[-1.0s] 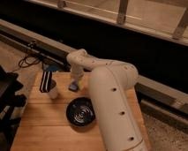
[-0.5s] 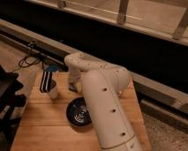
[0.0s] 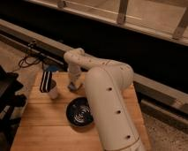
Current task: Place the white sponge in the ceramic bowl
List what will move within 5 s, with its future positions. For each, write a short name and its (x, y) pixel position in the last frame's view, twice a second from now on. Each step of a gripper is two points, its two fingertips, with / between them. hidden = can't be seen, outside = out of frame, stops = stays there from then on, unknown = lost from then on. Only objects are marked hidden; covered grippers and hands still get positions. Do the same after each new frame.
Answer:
blue and white sponge: (75, 85) (75, 83) (76, 83) (76, 84) (77, 87) (78, 90) (79, 93) (81, 95) (83, 97) (83, 98) (83, 99)
robot's right gripper: (76, 88)/(71, 84) (75, 85)/(73, 83) (76, 85)/(74, 82) (77, 86)/(75, 84) (78, 89)/(75, 86) (78, 91)/(76, 89) (79, 95)/(77, 92) (81, 97)/(79, 94) (83, 98)/(80, 95) (83, 100)/(81, 97) (83, 100)/(81, 97)

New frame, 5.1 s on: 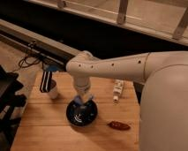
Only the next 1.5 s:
blue and white sponge: (83, 99) (82, 111) (82, 114) (82, 115)

